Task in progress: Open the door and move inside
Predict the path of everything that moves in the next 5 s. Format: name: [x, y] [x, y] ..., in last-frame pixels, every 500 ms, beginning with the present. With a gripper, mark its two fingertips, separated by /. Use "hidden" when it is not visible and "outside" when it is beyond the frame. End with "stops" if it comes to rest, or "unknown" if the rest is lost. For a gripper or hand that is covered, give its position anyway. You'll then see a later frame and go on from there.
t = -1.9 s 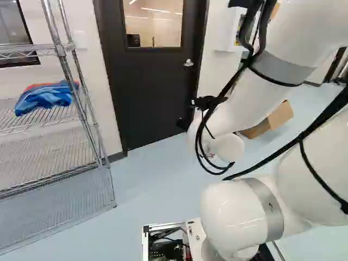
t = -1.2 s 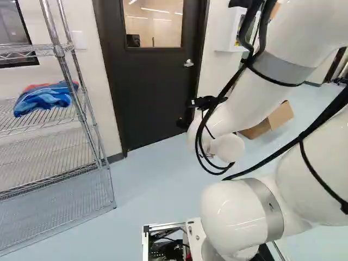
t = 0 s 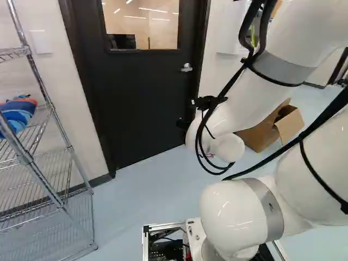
dark door with window: [144, 73] [140, 77] [137, 82] [134, 86] [131, 91] stops
robot's right gripper: [180, 118]/[204, 117] [180, 118]/[204, 117] [180, 118]/[204, 117] [180, 118]/[204, 117] [180, 118]/[204, 117] [180, 115]/[203, 114] [179, 106]/[202, 105] [179, 97]/[202, 96] [178, 90]/[201, 88] [177, 84]/[199, 81] [175, 79]/[196, 73]

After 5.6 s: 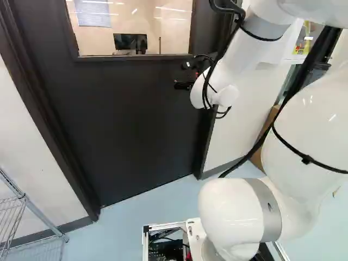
robot's right gripper: [175, 81]/[195, 75] [175, 87]/[194, 81] [175, 93]/[194, 87] [174, 100]/[194, 94] [174, 106]/[193, 100] [175, 105]/[194, 99] [175, 99]/[195, 93] [175, 94]/[196, 87] [176, 88]/[197, 81] [176, 84]/[197, 77] [177, 83]/[197, 76]

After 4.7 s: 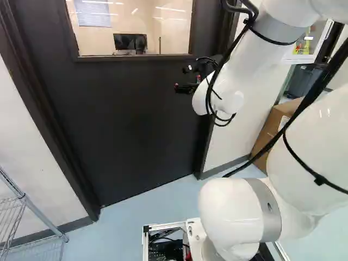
dark door with window: [130, 92] [130, 92] [130, 92] [130, 92] [129, 92] [128, 91] [128, 91] [128, 91] [126, 90] [125, 89] [122, 88]
robot's right gripper: [176, 84]/[197, 77] [177, 83]/[197, 77] [177, 89]/[197, 83] [176, 95]/[196, 89] [177, 100]/[196, 95] [177, 105]/[196, 100] [180, 102]/[198, 99] [180, 100]/[198, 98] [178, 97]/[196, 97] [176, 96]/[193, 96] [172, 94]/[189, 95]

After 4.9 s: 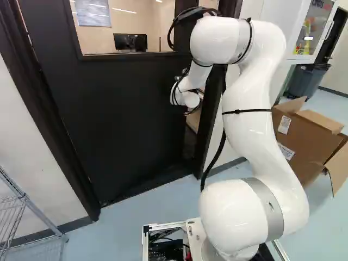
dark door with window: [122, 88] [120, 87] [118, 86] [116, 85] stops
robot's right gripper: [173, 94]/[190, 95] [169, 92]/[185, 93] [164, 90]/[180, 91] [160, 89]/[175, 90] [158, 89]/[174, 90] [163, 90]/[179, 91] [165, 92]/[181, 93] [165, 95]/[182, 95] [166, 97]/[184, 98] [165, 100]/[184, 100] [168, 103]/[187, 103]

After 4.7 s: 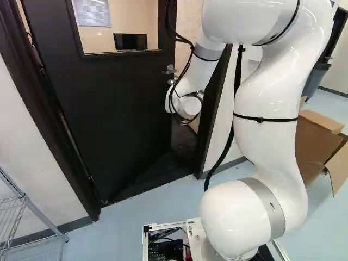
dark door with window: [115, 85] [115, 85] [115, 85] [115, 85] [115, 85] [115, 85] [124, 84] [144, 81] [154, 81] [156, 84] [156, 88]
robot's right gripper: [166, 102]/[185, 101] [169, 105]/[189, 105] [174, 108]/[195, 108] [182, 110]/[203, 111] [188, 112]/[210, 114] [191, 115]/[214, 117] stops

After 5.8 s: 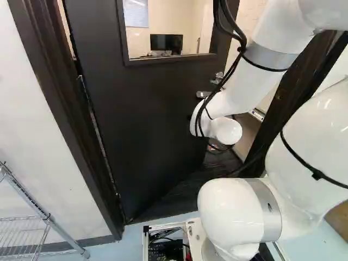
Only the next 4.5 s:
dark door with window: [156, 95] [156, 97] [157, 98] [157, 98] [157, 98] [155, 97] [150, 95] [144, 93] [138, 91] [132, 90]
robot's right gripper: [192, 115]/[214, 117] [192, 115]/[214, 117] [191, 115]/[214, 117] [191, 113]/[213, 116] [188, 112]/[210, 116] [183, 111]/[204, 115] [174, 109]/[195, 112] [166, 107]/[186, 109] [157, 104]/[177, 104] [148, 99]/[168, 98]

